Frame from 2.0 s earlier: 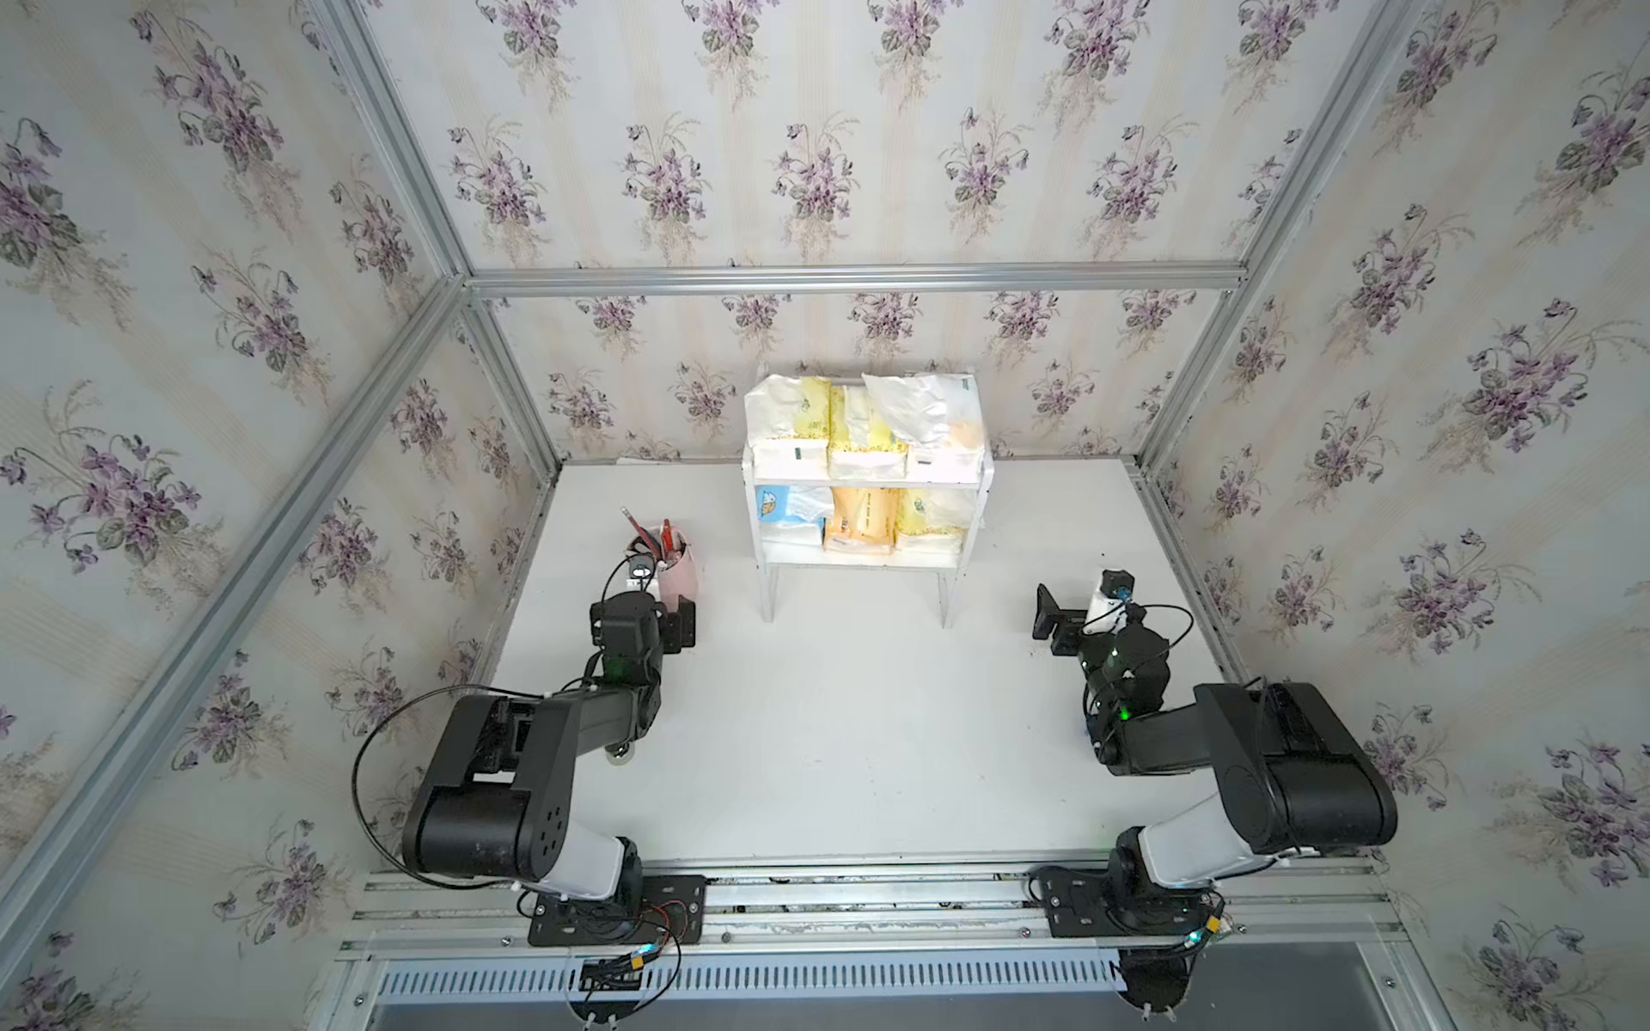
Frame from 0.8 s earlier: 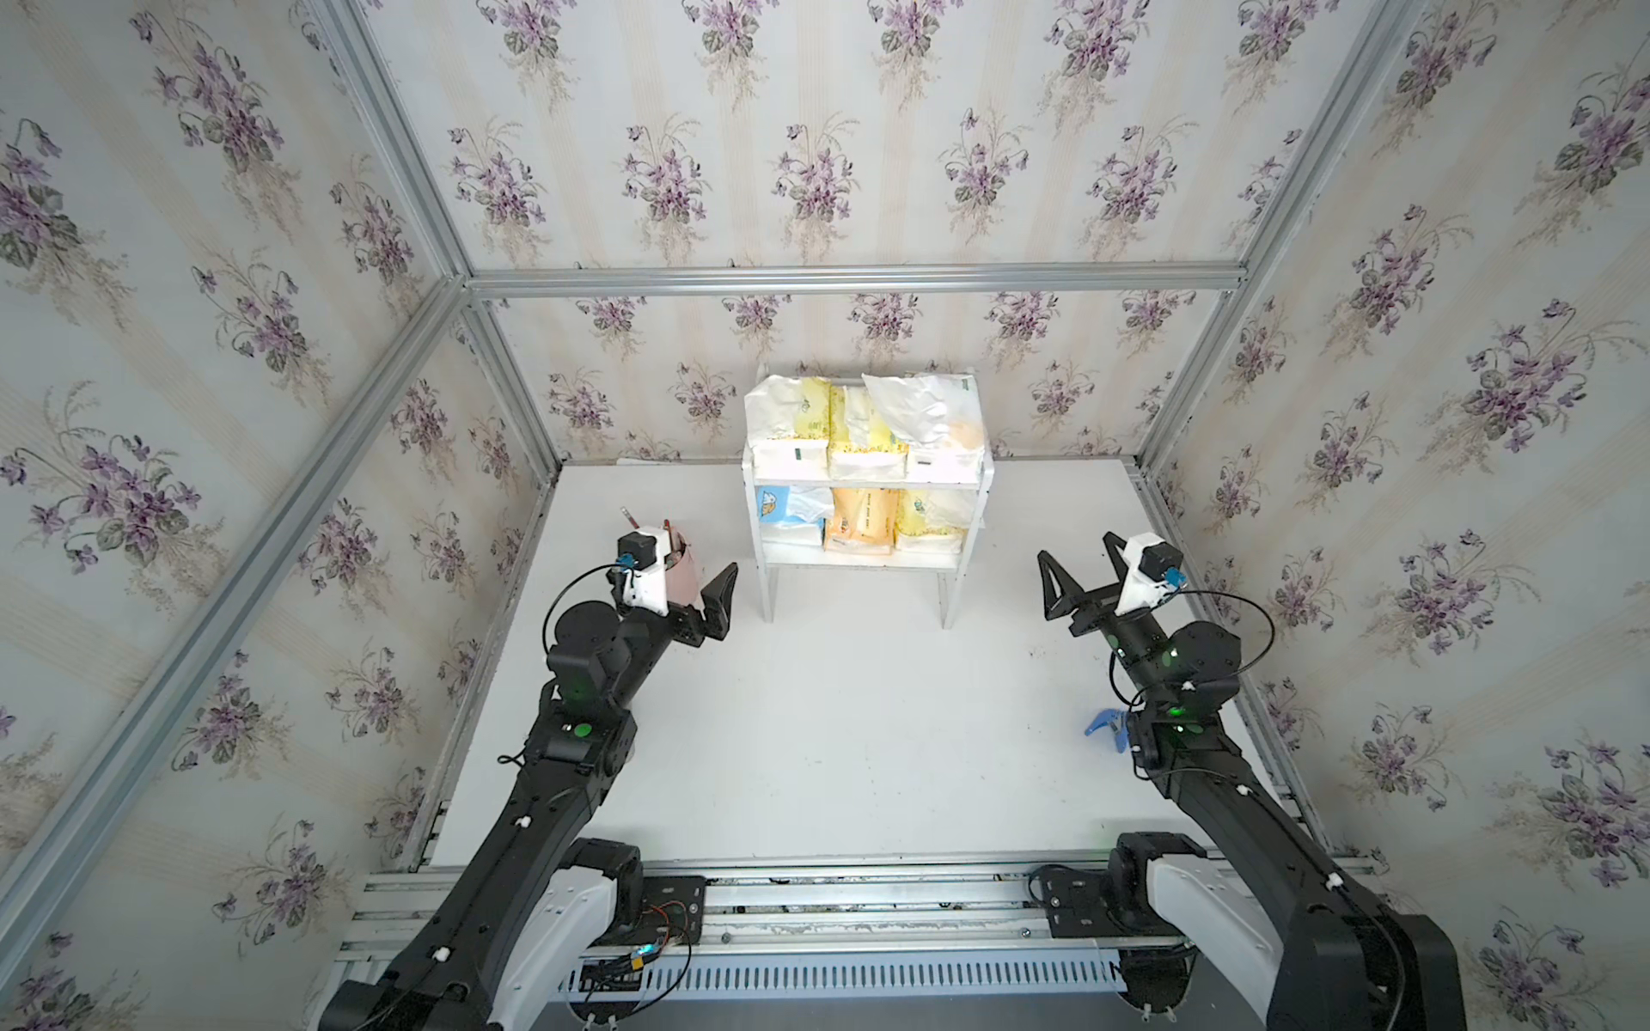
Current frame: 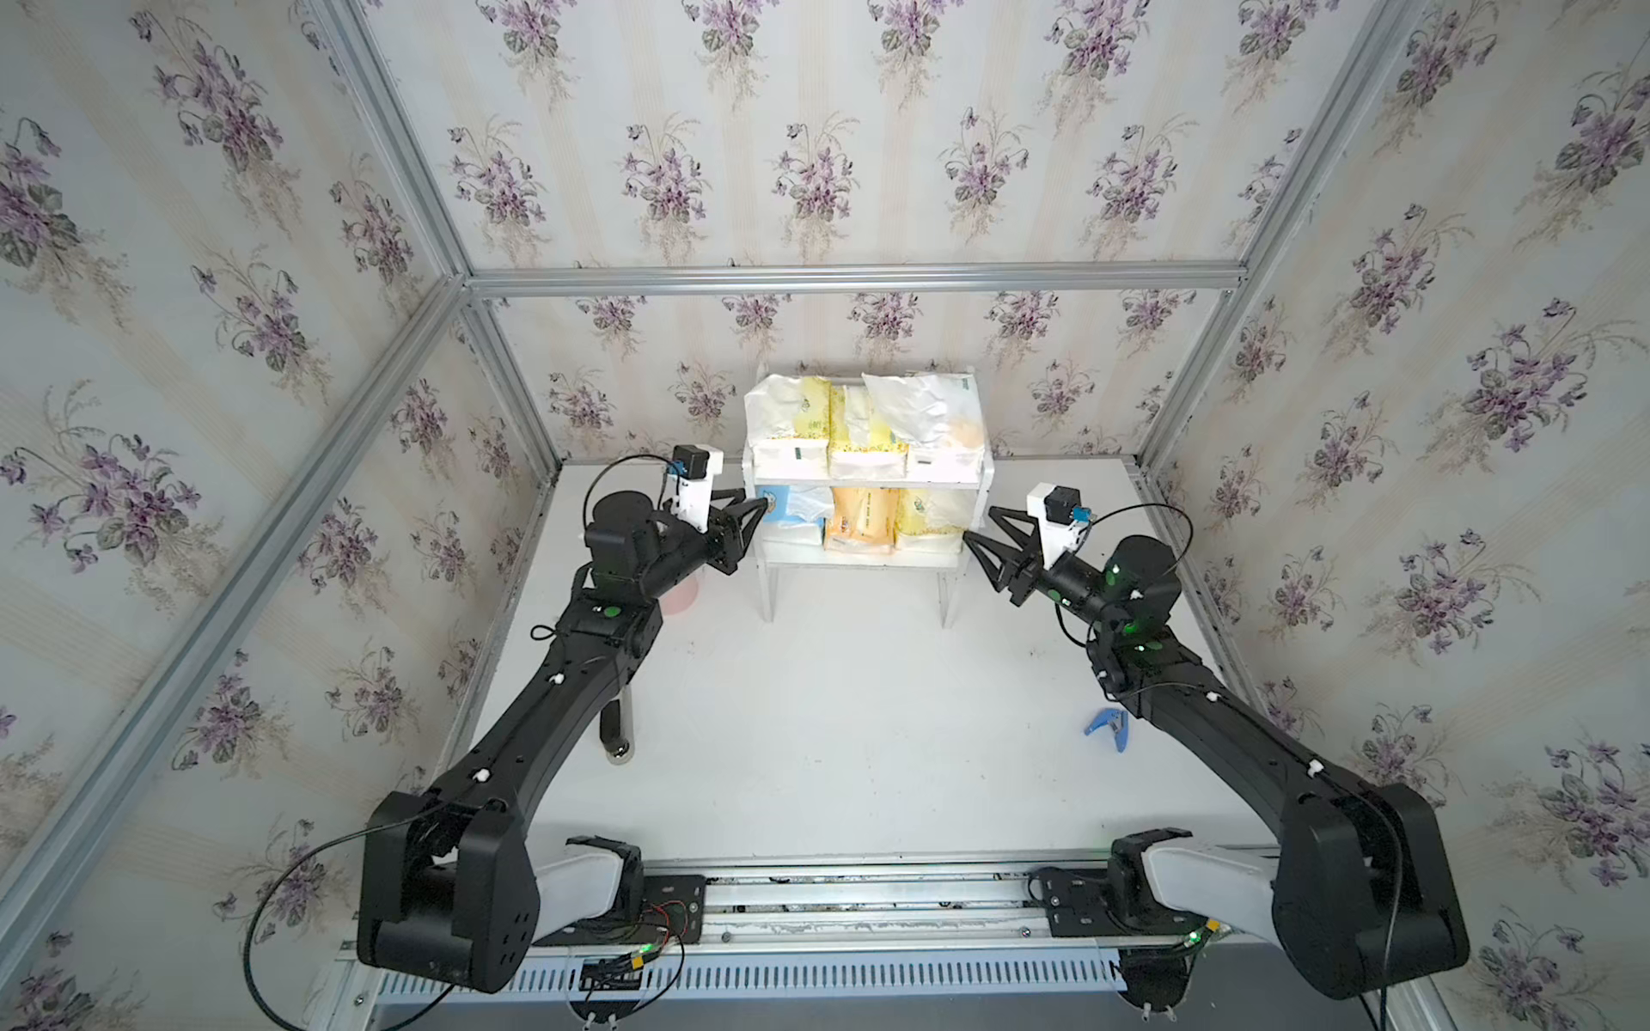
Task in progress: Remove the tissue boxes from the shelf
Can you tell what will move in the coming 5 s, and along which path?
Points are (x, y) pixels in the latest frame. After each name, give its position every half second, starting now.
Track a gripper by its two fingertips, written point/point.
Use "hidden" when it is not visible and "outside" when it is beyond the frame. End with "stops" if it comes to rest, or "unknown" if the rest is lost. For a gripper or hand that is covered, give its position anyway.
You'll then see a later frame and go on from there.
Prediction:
white two-tier shelf: (866, 487) (866, 479) (869, 459) stops
white and green tissue pack: (938, 425) (938, 415) (938, 394) (941, 392) (941, 392) (941, 392) (941, 392) (942, 391) (945, 388) (972, 366) (949, 446)
yellow tissue pack: (866, 428) (866, 418) (869, 397) stops
yellow pack with protruding white tissue: (789, 425) (789, 412) (794, 394) stops
blue tissue pack: (794, 508) (794, 497) (799, 477) stops
orange tissue pack: (861, 515) (861, 505) (864, 482) stops
pale yellow tissue pack: (931, 515) (931, 505) (931, 482) stops
robot's left gripper: (745, 493)/(766, 502) (759, 477)/(764, 480) (768, 457)/(773, 460) (749, 458)/(793, 481) (679, 522)/(743, 536) (682, 606)/(737, 595) (672, 614)/(730, 604) (670, 612)/(728, 602) (671, 611)/(730, 601) (673, 608)/(730, 596) (715, 566)/(762, 551)
robot's right gripper: (965, 534)/(989, 512) (967, 503)/(970, 500) (965, 481)/(969, 478) (966, 491)/(991, 472) (977, 496)/(1010, 465) (956, 465)/(978, 436) (943, 435)/(959, 405) (944, 434)/(958, 404) (961, 421)/(962, 419) (997, 408)/(999, 405) (984, 498)/(987, 495)

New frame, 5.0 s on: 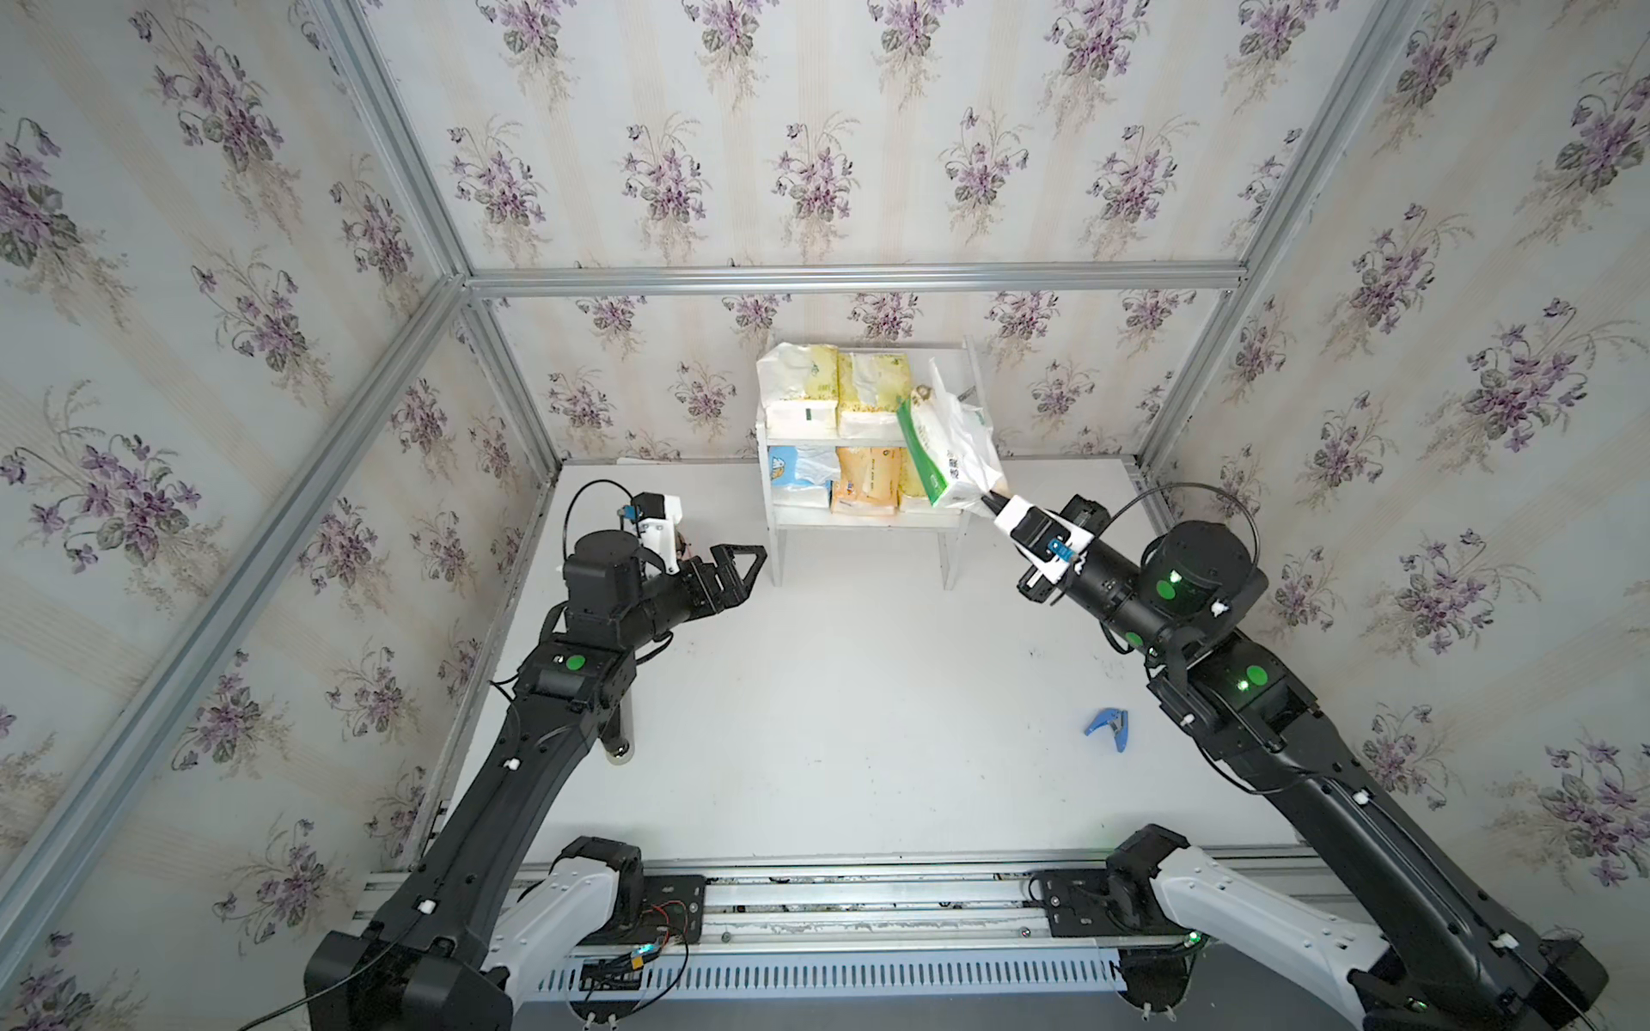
white and green tissue pack: (949, 446) (835, 577) (787, 636) (765, 635) (755, 647) stops
robot's left gripper: (715, 566)/(762, 551) (668, 597)/(723, 572) (620, 626)/(682, 594) (610, 633)/(674, 601) (607, 635)/(672, 603) (612, 610)/(680, 585) (684, 579)/(743, 569) (715, 611)/(766, 597) (714, 624)/(765, 610) stops
robot's right gripper: (984, 498)/(987, 495) (875, 613)/(877, 610) (801, 662)/(803, 659) (773, 674)/(774, 672) (768, 690)/(773, 681) (763, 683)/(785, 647) (826, 581)/(866, 539) (915, 423)/(967, 402) (905, 369)/(946, 366) (897, 387)/(924, 390) (907, 404)/(911, 405)

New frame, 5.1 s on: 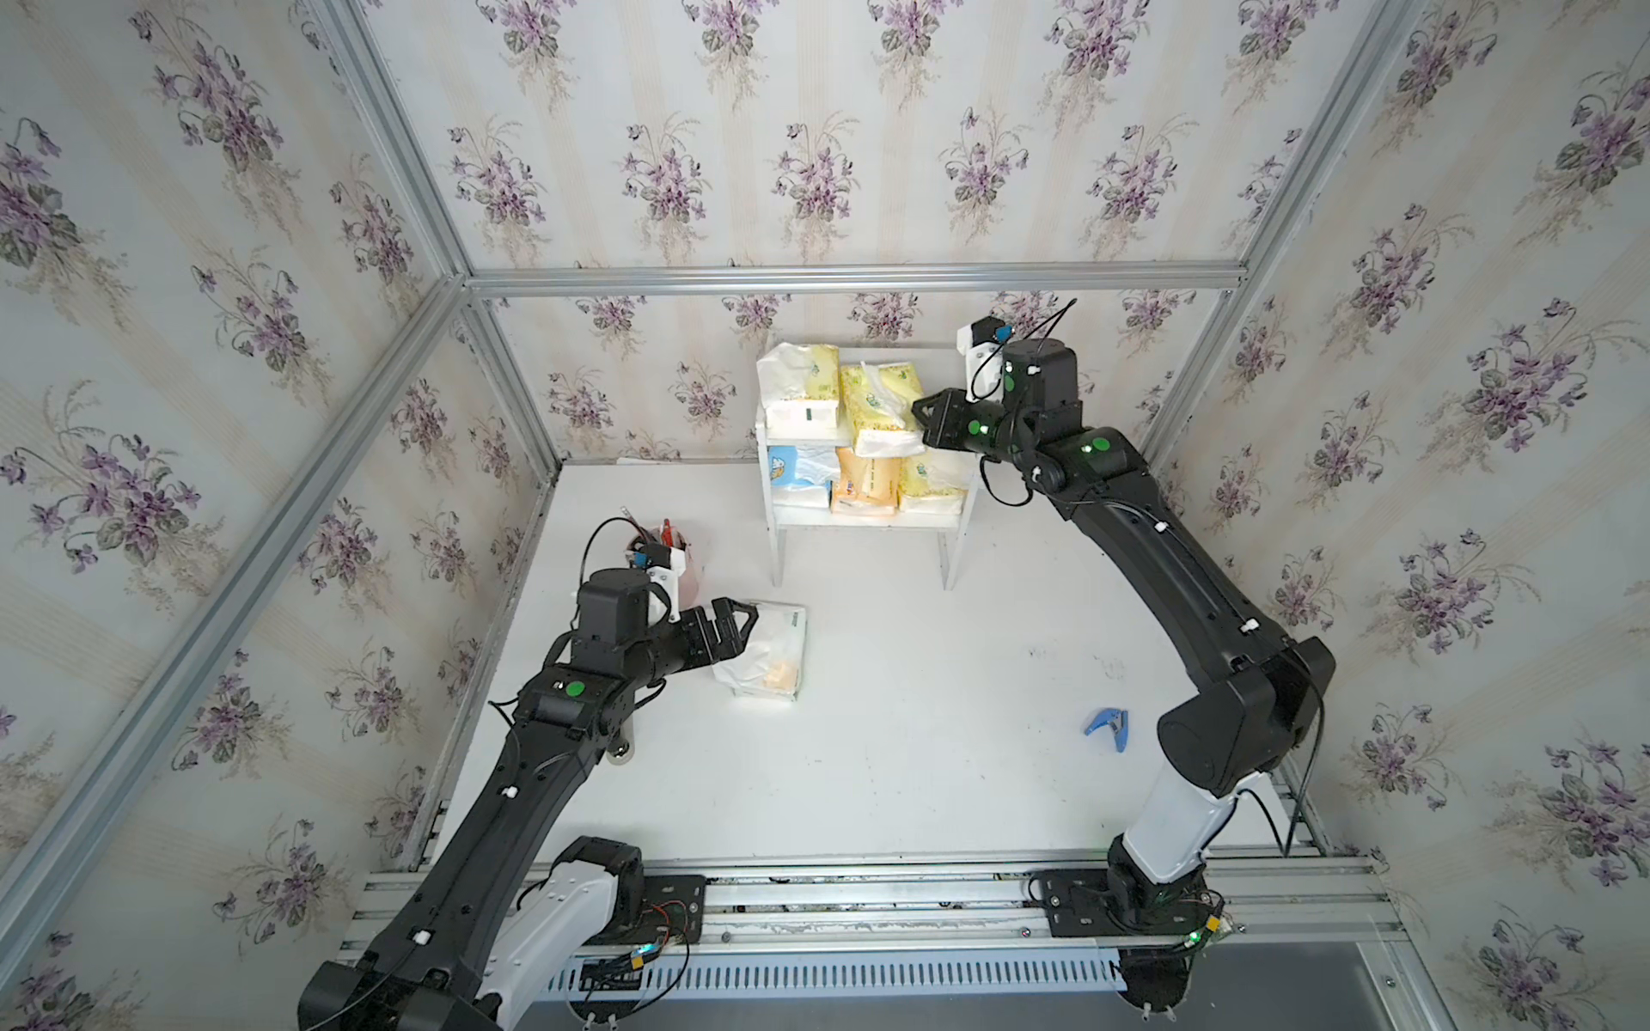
yellow tissue pack: (884, 407) (922, 429) (932, 497) (905, 591) (874, 644) (855, 655) stops
robot's left gripper: (702, 627)/(756, 613) (704, 611)/(754, 597) (706, 596)/(755, 582) (695, 587)/(748, 575) (692, 594)/(746, 582) (687, 597)/(742, 584) (688, 600)/(744, 586) (686, 600)/(742, 586) (667, 595)/(726, 578) (661, 594)/(721, 578) (655, 601)/(717, 585)
robot's right gripper: (916, 407)/(917, 407) (952, 419)/(955, 419) (966, 493)/(969, 493) (927, 597)/(929, 597) (900, 641)/(902, 642) (880, 652)/(881, 653) (867, 648)/(873, 654) (884, 636)/(896, 646) (891, 588)/(920, 583) (886, 538)/(929, 500) (848, 486)/(886, 427)

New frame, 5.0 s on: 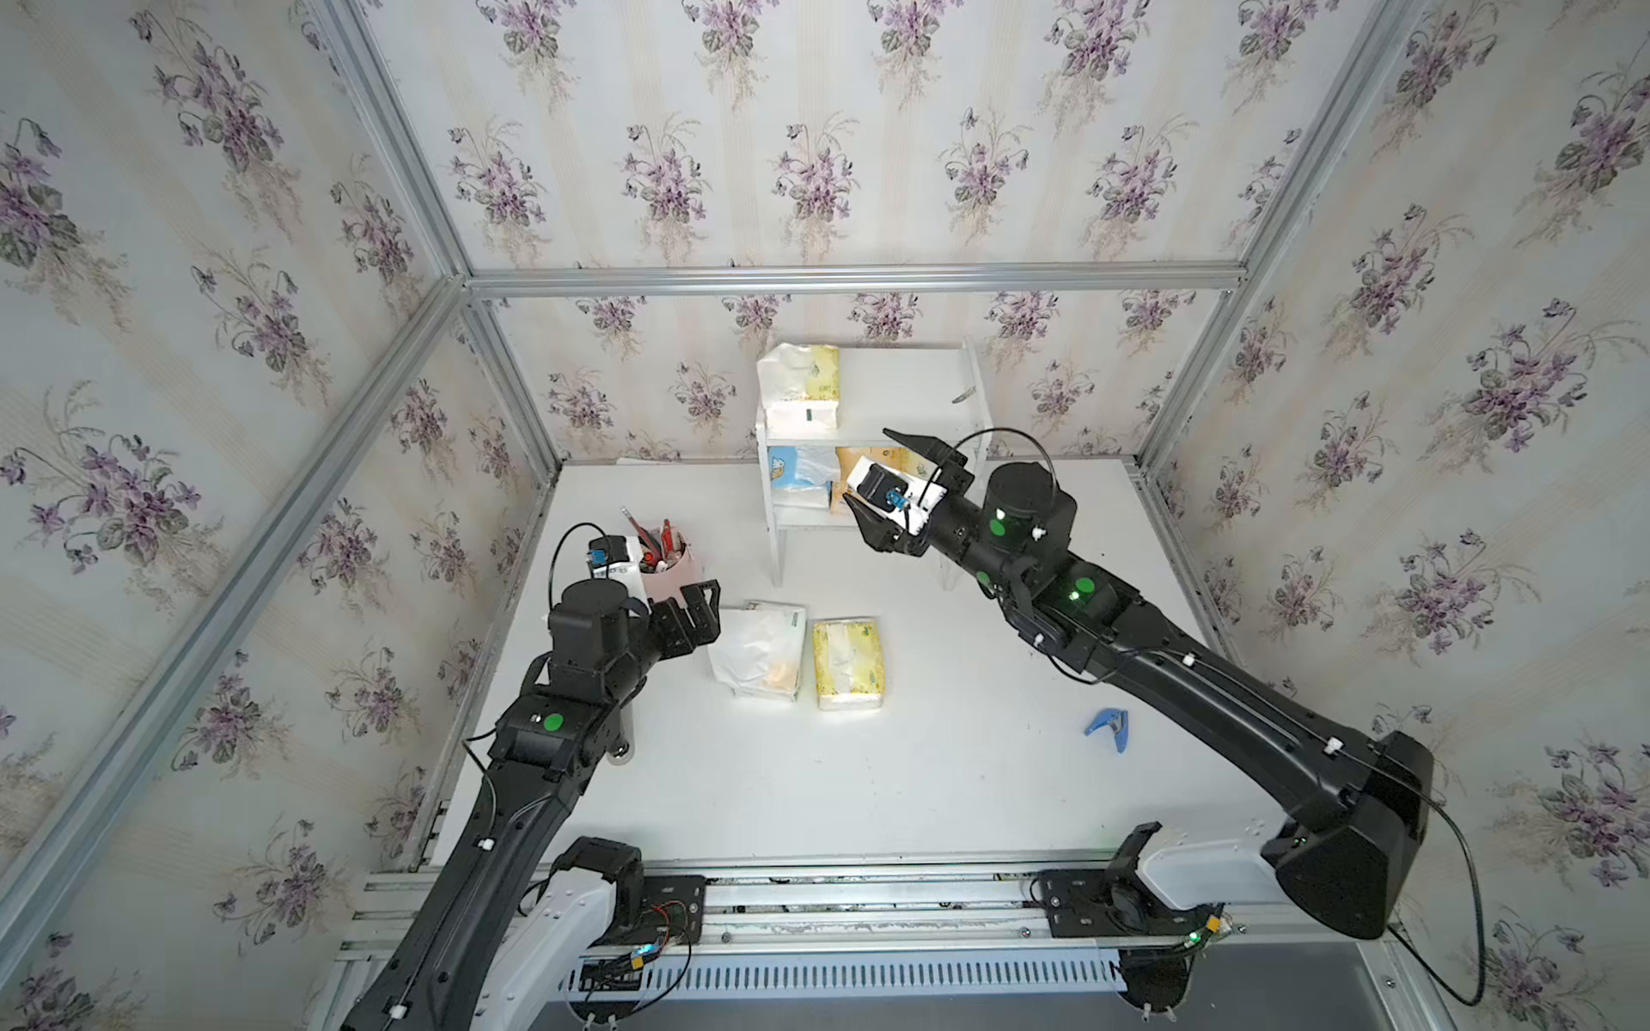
yellow pack with protruding white tissue: (799, 389) (799, 389) (804, 389) (822, 390) (858, 419) (881, 483) (858, 509) (854, 513) (851, 518) stops
robot's left gripper: (655, 601)/(717, 585) (656, 608)/(717, 591) (655, 608)/(717, 591) (655, 603)/(717, 586) (676, 586)/(733, 571) (765, 560)/(793, 545) (789, 552)/(810, 538) (798, 544)/(819, 533) (809, 542)/(828, 531) stops
robot's right gripper: (849, 492)/(887, 433) (813, 443)/(831, 391) (805, 425)/(816, 388) (819, 411)/(821, 406) (860, 441)/(860, 438) (887, 533)/(888, 530) (867, 563)/(867, 560) (863, 570)/(863, 567) (860, 576)/(860, 574) (859, 577)/(860, 572) (887, 575)/(901, 530)

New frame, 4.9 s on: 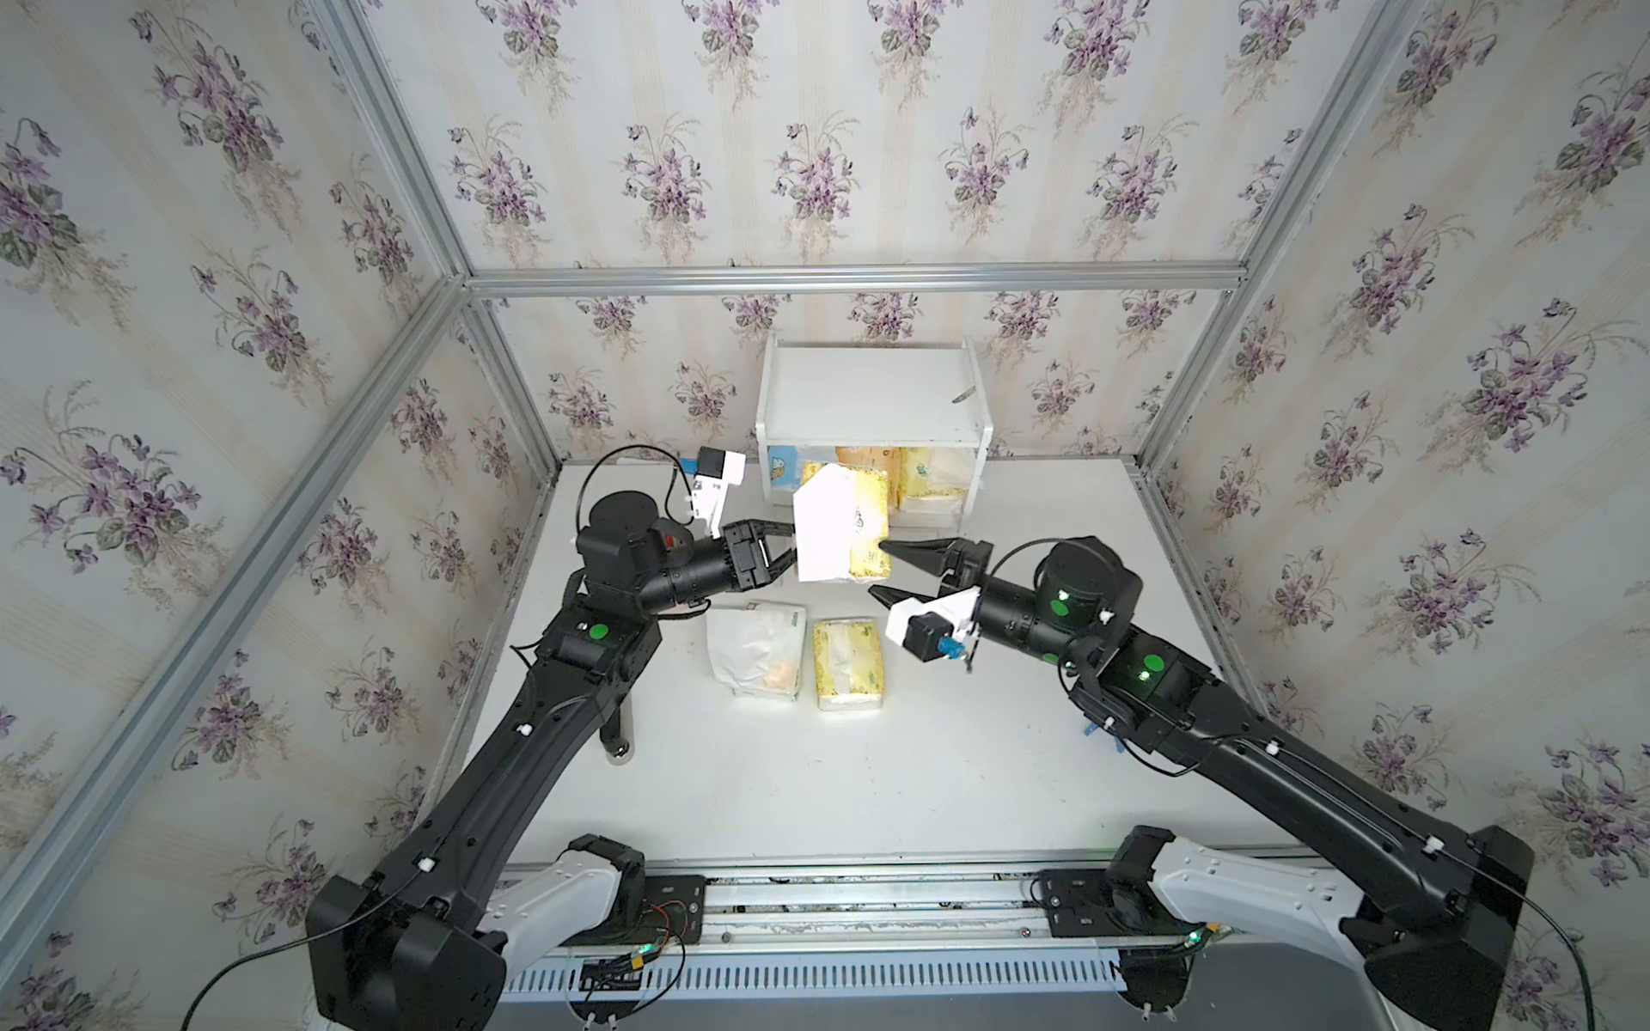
yellow pack with protruding white tissue: (843, 523) (848, 545) (866, 549) (879, 544) (946, 557) (944, 640) (933, 680) (929, 662) stops
robot's left gripper: (811, 535)/(819, 533) (814, 551)/(823, 553) (834, 553)/(842, 555) (835, 551)/(850, 558) (722, 551)/(785, 562) (652, 565)/(725, 559) (651, 567)/(724, 561) (659, 574)/(731, 568) (661, 577)/(733, 571) (650, 594)/(718, 576) (664, 618)/(727, 599)
robot's right gripper: (872, 585)/(883, 543) (936, 537)/(952, 503) (891, 555)/(892, 546) (897, 542)/(898, 539) (966, 556)/(972, 554) (977, 644)/(984, 644) (950, 676)/(956, 678) (945, 652)/(957, 655) (968, 625)/(993, 628) (1018, 582)/(1059, 573) (1035, 575)/(1106, 558)

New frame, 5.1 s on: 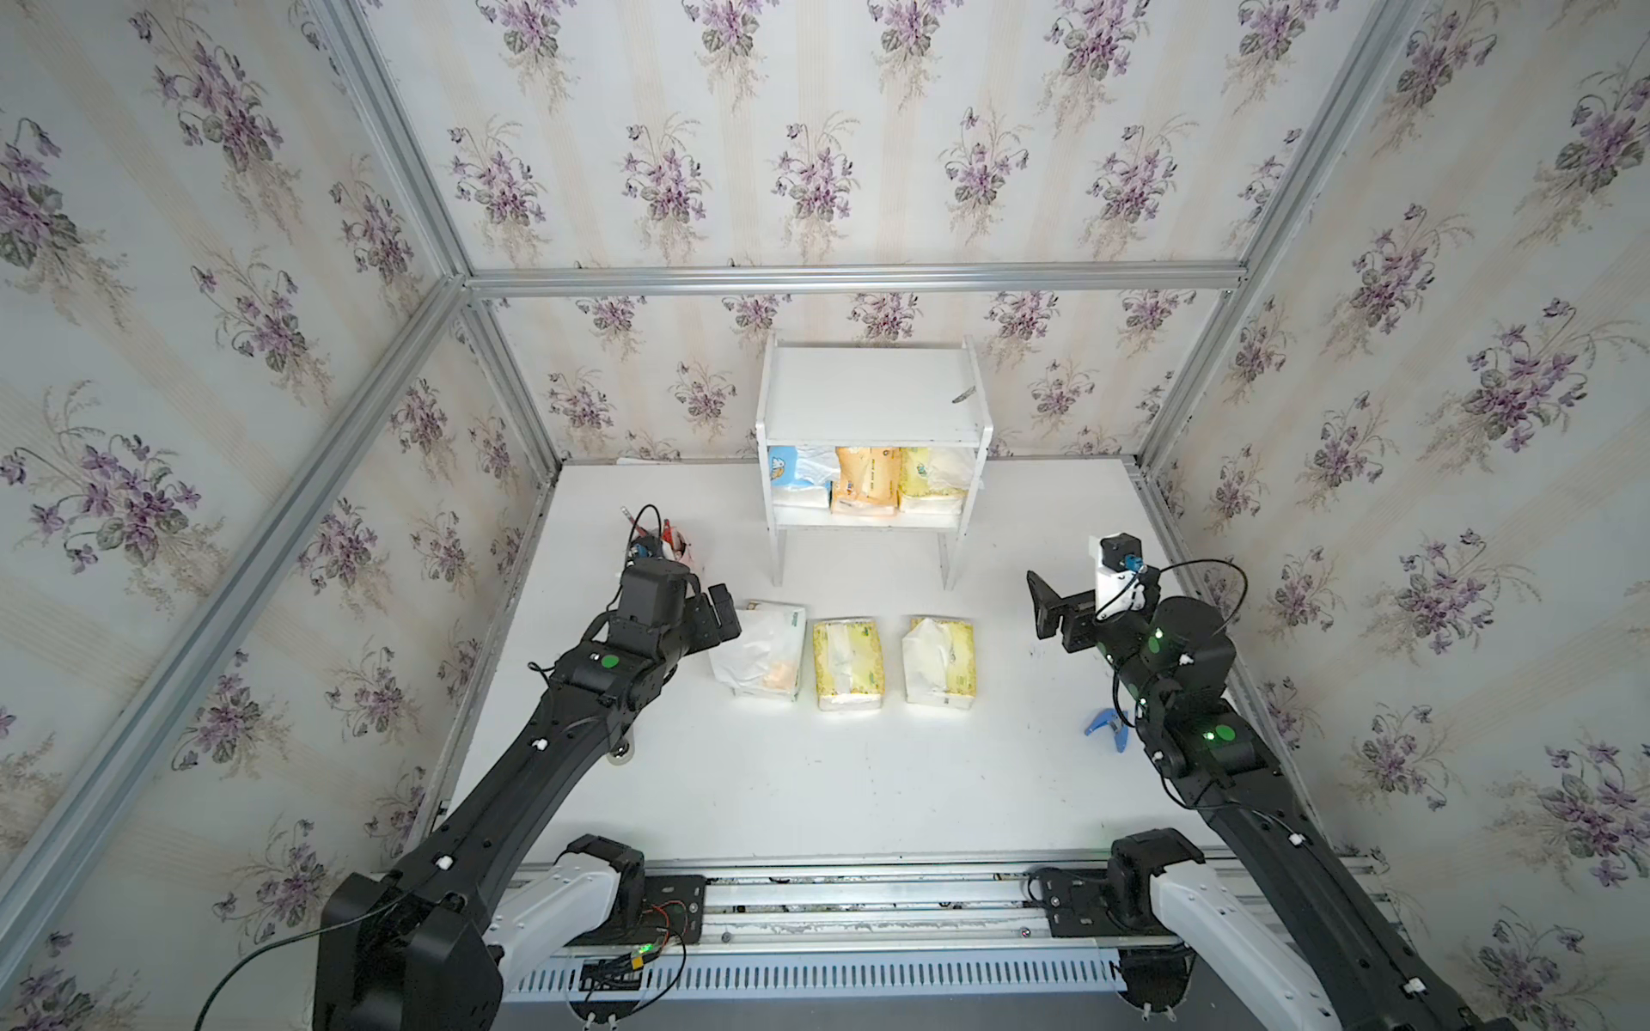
orange tissue pack: (866, 477) (866, 477) (866, 477) (866, 477) (866, 477) (867, 477) (881, 496) (895, 552) (886, 604) (881, 612) (874, 598)
robot's left gripper: (666, 619)/(729, 599) (669, 624)/(732, 605) (663, 634)/(726, 615) (659, 644)/(723, 623) (660, 646)/(723, 626) (660, 647)/(724, 627) (671, 640)/(733, 619) (745, 612)/(786, 582) (834, 622)/(854, 575) (856, 615)/(872, 570) (858, 606)/(866, 590)
robot's right gripper: (1030, 574)/(1100, 555) (921, 600)/(975, 550) (863, 583)/(905, 525) (855, 541)/(872, 501) (856, 523)/(865, 492) (865, 512)/(865, 510) (875, 498)/(876, 495) (891, 536)/(892, 533) (903, 597)/(904, 594) (886, 615)/(886, 613) (879, 622)/(879, 620)

